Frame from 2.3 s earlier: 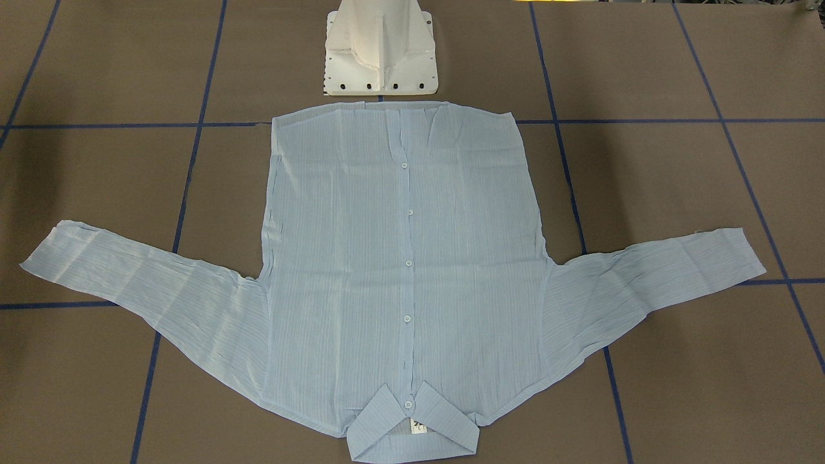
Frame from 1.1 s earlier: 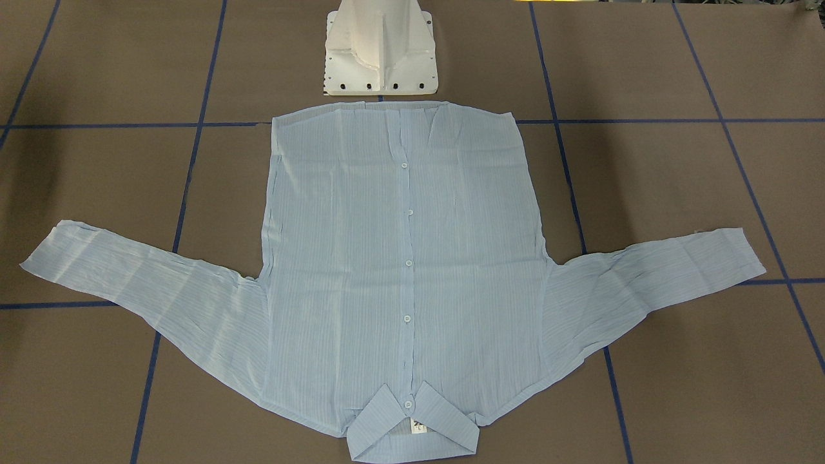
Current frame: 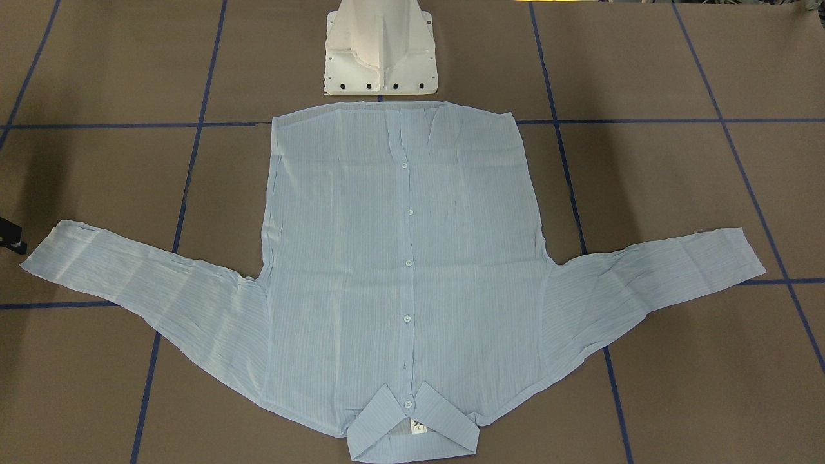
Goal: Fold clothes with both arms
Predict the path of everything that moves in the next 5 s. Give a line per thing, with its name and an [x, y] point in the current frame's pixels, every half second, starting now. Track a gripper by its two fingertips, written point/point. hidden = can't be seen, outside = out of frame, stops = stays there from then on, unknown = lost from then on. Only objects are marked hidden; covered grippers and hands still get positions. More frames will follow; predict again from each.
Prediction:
light blue button-up shirt: [397, 278] [397, 278] [397, 278] [398, 278] [399, 278] [403, 279] [410, 279] [418, 280] [425, 278] stops
robot's right gripper: [23, 250]/outside [36, 254]/outside [41, 257]/[3, 265] [36, 262]/[22, 265] [37, 265]/[37, 265] [72, 253]/[72, 253] [210, 250]/[210, 250] [340, 295]/[340, 295] [444, 303]/[444, 303] [480, 290]/[480, 290] [502, 287]/[469, 284]

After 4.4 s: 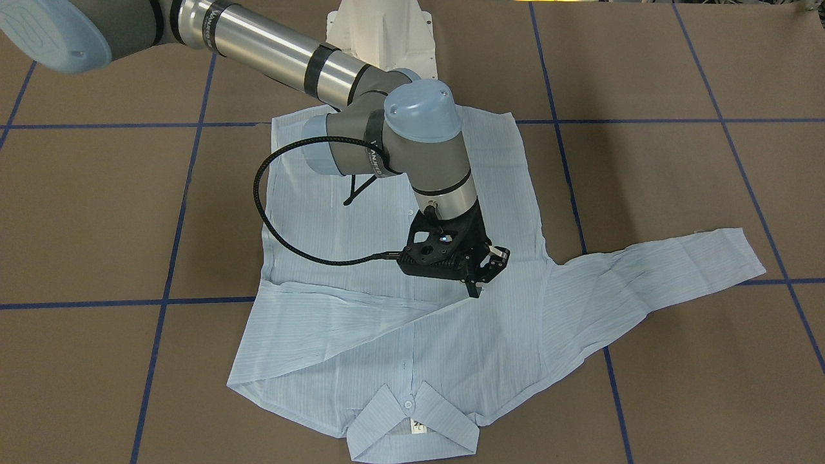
robot's left gripper: outside outside outside/[816, 236] [817, 267]/[775, 259] [788, 239]/[753, 235] [760, 228]/[728, 225] [753, 228]/[721, 226] [752, 231]/[725, 231] [740, 233]/[732, 233] [734, 233]/[734, 233] [699, 272]/[699, 272]
robot's right gripper: [478, 291]/[478, 291] [496, 288]/[471, 285] [522, 279]/[468, 273] [458, 270]/[409, 264] [433, 269]/[386, 263] [425, 263]/[379, 258] [418, 260]/[373, 257] [416, 258]/[371, 255] [415, 257]/[370, 254] [414, 258]/[370, 254] [386, 265]/[343, 260]

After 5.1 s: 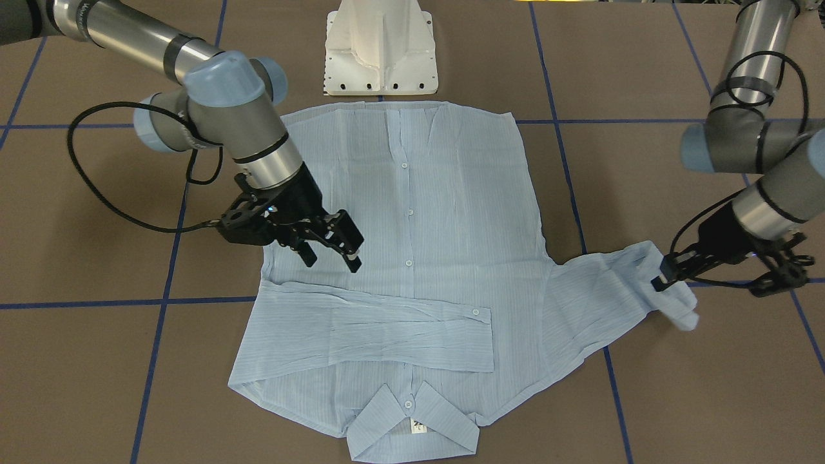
light blue button-up shirt: [423, 278] [410, 277] [405, 277] stops
robot's left gripper: [664, 285]/[664, 285] [477, 284]/[477, 284] [353, 264]/[353, 264] [333, 250]/[328, 251] [351, 235]/[311, 238] [414, 209]/[371, 206] [458, 218]/[417, 212] [471, 221]/[431, 216] [472, 221]/[431, 216] [472, 221]/[431, 216] [482, 217]/[442, 212]
robot's right gripper: [361, 269]/[320, 264] [266, 284]/[227, 279] [232, 290]/[194, 283] [224, 290]/[187, 284] [234, 278]/[197, 272] [295, 212]/[257, 207] [313, 151]/[278, 142] [300, 132]/[266, 122] [294, 130]/[264, 120] [283, 129]/[276, 127] [269, 119]/[269, 119]

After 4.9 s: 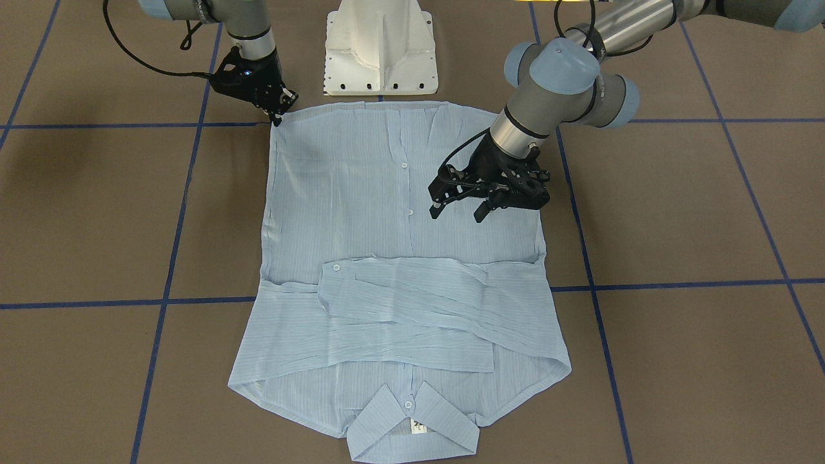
light blue button-up shirt: [401, 276] [397, 272] [393, 269] [392, 268] [392, 268] [392, 268] [392, 271] [392, 279] [393, 288] [394, 297] [394, 308]
robot's left gripper: [475, 221]/[434, 216] [512, 192]/[475, 190] [510, 140]/[478, 146] [504, 110]/[472, 121] [507, 108]/[479, 119] [499, 113]/[489, 118] [496, 109]/[496, 109] [491, 102]/[491, 102] [518, 133]/[518, 133] [555, 185]/[555, 185] [563, 248]/[563, 248]
robot's right gripper: [276, 124]/[276, 124] [260, 110]/[260, 110] [259, 109]/[259, 109] [260, 109]/[260, 109] [260, 109]/[260, 109] [260, 109]/[260, 109] [261, 106]/[261, 106] [257, 113]/[257, 113] [247, 134]/[247, 134] [241, 187]/[241, 187] [234, 252]/[233, 252]

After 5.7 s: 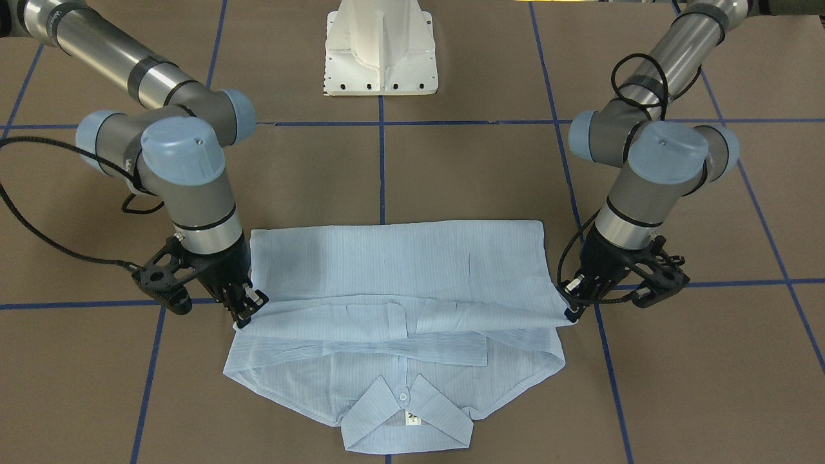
robot's left gripper: [573, 331]/[573, 331] [572, 350]/[572, 350] [569, 358]/[569, 358] [573, 360]/[566, 363] [608, 355]/[574, 366] [616, 337]/[582, 345] [607, 327]/[572, 333] stops
robot's right gripper: [243, 340]/[243, 339] [238, 361]/[238, 361] [233, 370]/[233, 370] [237, 371]/[233, 368] [256, 363]/[233, 349] [257, 295]/[220, 278] [260, 251]/[224, 238] [271, 240]/[235, 228] [276, 244]/[243, 232] [264, 243]/[256, 241] [256, 228]/[256, 228]

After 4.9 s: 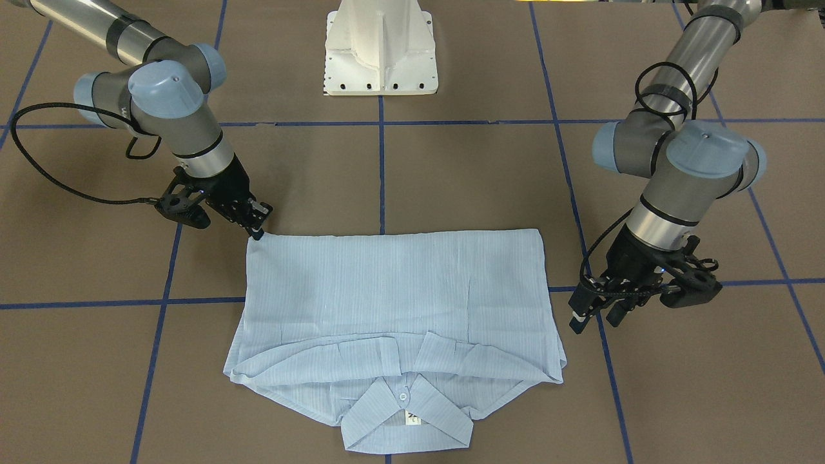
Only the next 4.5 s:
light blue button-up shirt: [396, 329] [361, 280] [334, 235] [326, 203] [320, 179] [320, 179] [320, 179] [320, 179] [326, 185] [348, 206]
robot's left gripper: [610, 325]/[576, 330] [608, 308]/[573, 311] [585, 261]/[553, 261] [547, 225]/[518, 224] [492, 193]/[467, 198] [467, 170]/[443, 178] [460, 167]/[436, 174] [461, 174]/[438, 182] [455, 186]/[450, 188] [469, 224]/[469, 224]
robot's right gripper: [258, 237]/[258, 237] [246, 175]/[245, 175] [258, 79]/[258, 79] [269, 23]/[265, 21] [272, 49]/[246, 36] [238, 127]/[210, 108] [221, 161]/[193, 141] stops

